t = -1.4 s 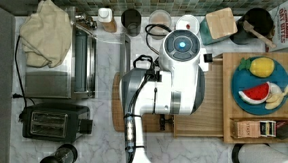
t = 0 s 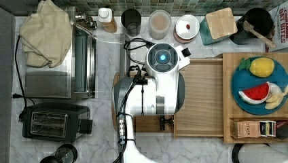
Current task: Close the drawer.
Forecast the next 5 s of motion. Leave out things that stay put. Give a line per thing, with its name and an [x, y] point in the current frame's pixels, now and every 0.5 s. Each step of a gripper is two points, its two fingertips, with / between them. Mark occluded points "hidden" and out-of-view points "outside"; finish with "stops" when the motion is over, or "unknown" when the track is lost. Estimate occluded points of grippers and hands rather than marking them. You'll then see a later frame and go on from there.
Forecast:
wooden drawer with black handle: [199, 97] [199, 97] [199, 97] [199, 97] [199, 97] [207, 97] [224, 97] [244, 97] [248, 97] stops
robot gripper: [168, 83]/[168, 87] [163, 84]/[163, 87] [158, 84]/[158, 88] [154, 84]/[154, 88] [159, 82]/[159, 86] [175, 81]/[175, 85] [193, 83]/[193, 87] [213, 86]/[213, 90] [217, 84]/[217, 88] stops

